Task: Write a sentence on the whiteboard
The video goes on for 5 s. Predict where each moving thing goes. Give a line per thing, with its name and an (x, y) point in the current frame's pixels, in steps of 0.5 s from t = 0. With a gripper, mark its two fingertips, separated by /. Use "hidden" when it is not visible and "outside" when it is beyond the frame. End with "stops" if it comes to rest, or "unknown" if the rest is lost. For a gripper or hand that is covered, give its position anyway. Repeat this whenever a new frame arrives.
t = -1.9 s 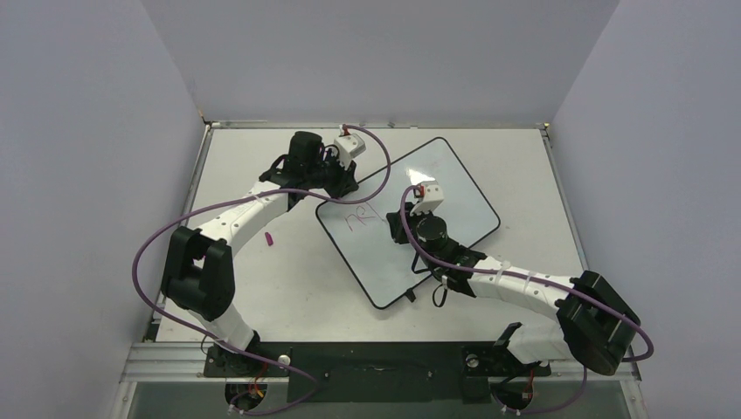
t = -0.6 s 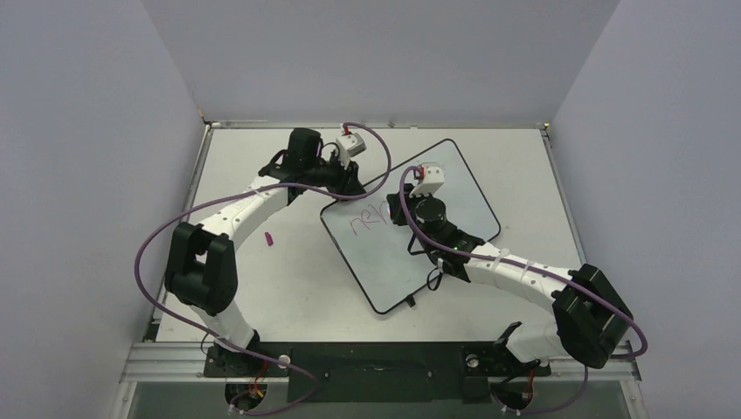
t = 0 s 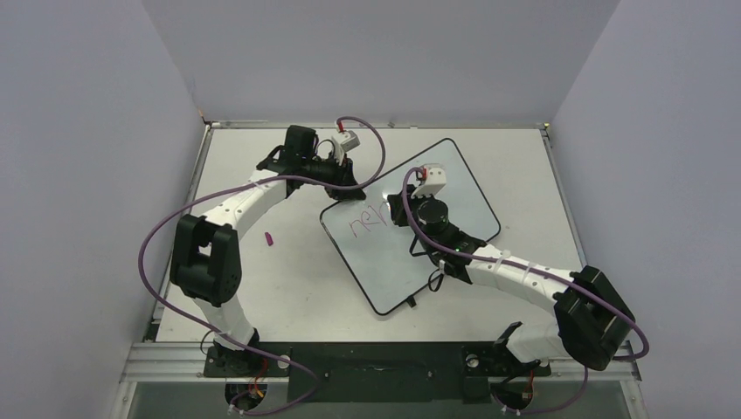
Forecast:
magenta marker pen: (393, 203) (401, 209) (402, 205) (403, 198) (404, 200) (404, 206) (411, 210) (430, 203) (432, 203) (432, 201) (435, 196)
robot's right gripper: (391, 195)/(394, 195) (399, 205)/(402, 205) (401, 199)/(404, 199) (401, 192)/(405, 192) (401, 194)/(405, 193) (400, 205)/(403, 205) (411, 202)/(415, 202) (431, 201)/(435, 201) (430, 198)/(434, 198) (431, 196)/(435, 196) (435, 192)/(439, 192)

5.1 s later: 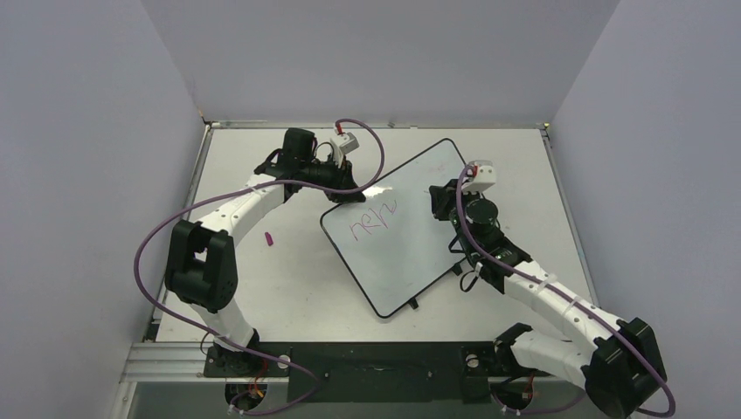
magenta marker pen: (433, 192) (420, 181) (418, 178) (417, 179) (421, 188) (423, 195) (418, 194) (413, 185) (412, 172) stops
robot's right gripper: (432, 187)/(436, 187) (420, 176)/(423, 176) (417, 173)/(421, 173) (416, 175)/(420, 175) (420, 184)/(423, 184) (422, 192)/(425, 192) (415, 195)/(418, 195) (411, 172)/(415, 172) stops

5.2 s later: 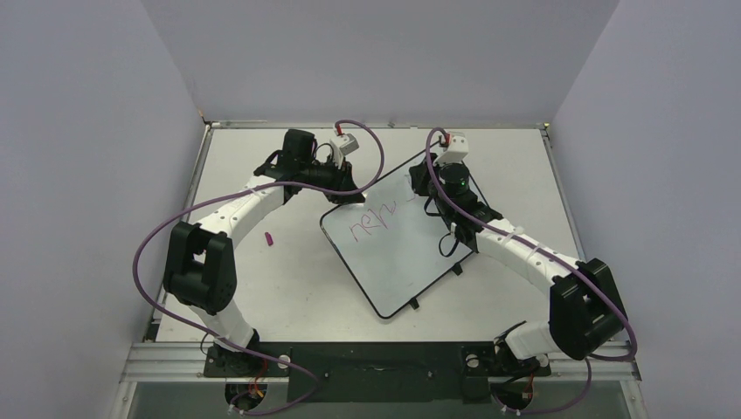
magenta marker pen: (413, 174) (426, 169) (427, 170) (425, 174) (425, 177) (426, 181) (427, 178) (425, 174) (424, 175) (425, 172) (427, 164)
robot's right gripper: (411, 169)/(415, 169) (423, 165)/(427, 165) (427, 165)/(431, 166) (425, 170)/(429, 170) (424, 173)/(427, 173) (424, 178)/(428, 178) (428, 177)/(432, 177) (424, 168)/(428, 168) (421, 171)/(425, 171) (425, 171)/(428, 171) (429, 158)/(433, 158)

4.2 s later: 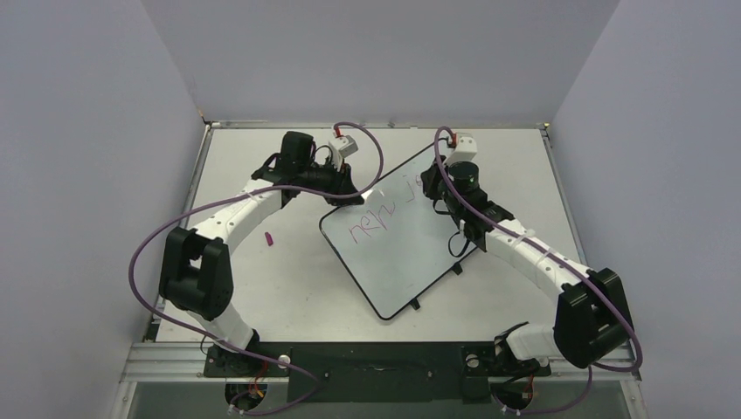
magenta marker pen: (425, 177) (426, 168) (427, 159) (423, 160) (424, 167) (428, 176) (428, 173) (426, 167) (427, 165) (432, 171) (432, 176)
robot's right gripper: (423, 174)/(426, 175) (428, 165)/(431, 166) (428, 154)/(431, 154) (421, 155)/(425, 155) (421, 162)/(425, 163) (428, 176)/(431, 176) (427, 173)/(431, 173) (423, 163)/(427, 164) (425, 161)/(428, 162) (431, 167)/(434, 168) (431, 174)/(434, 175)

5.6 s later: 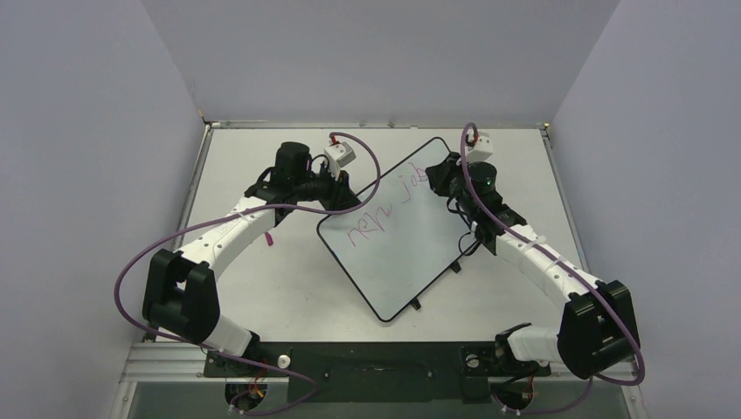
magenta marker pen: (430, 172) (436, 166) (442, 160) (439, 159) (438, 159) (439, 163) (440, 167) (443, 170) stops
robot's right gripper: (429, 169)/(432, 170) (447, 160)/(450, 161) (440, 156)/(443, 157) (438, 154)/(441, 155) (436, 155)/(439, 156) (435, 157)/(438, 158) (436, 164)/(439, 165) (442, 167)/(445, 167) (445, 170)/(448, 170) (442, 172)/(445, 173) (438, 173)/(441, 174)

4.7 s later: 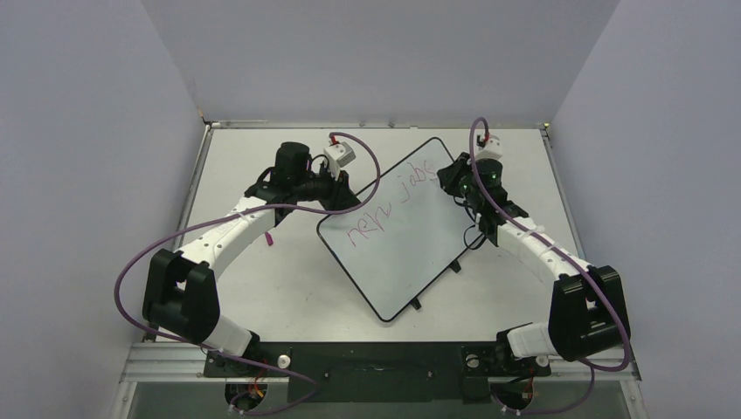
magenta marker pen: (441, 176) (445, 173) (440, 186) (425, 205) (408, 224) (392, 241) (380, 251) (376, 258) stops
robot's right gripper: (439, 173)/(442, 174) (441, 173)/(444, 173) (445, 171)/(448, 172) (427, 212)/(430, 212) (407, 228)/(410, 228) (388, 238)/(391, 237) (375, 250)/(378, 248) (373, 255)/(376, 253) (369, 261)/(372, 259) stops

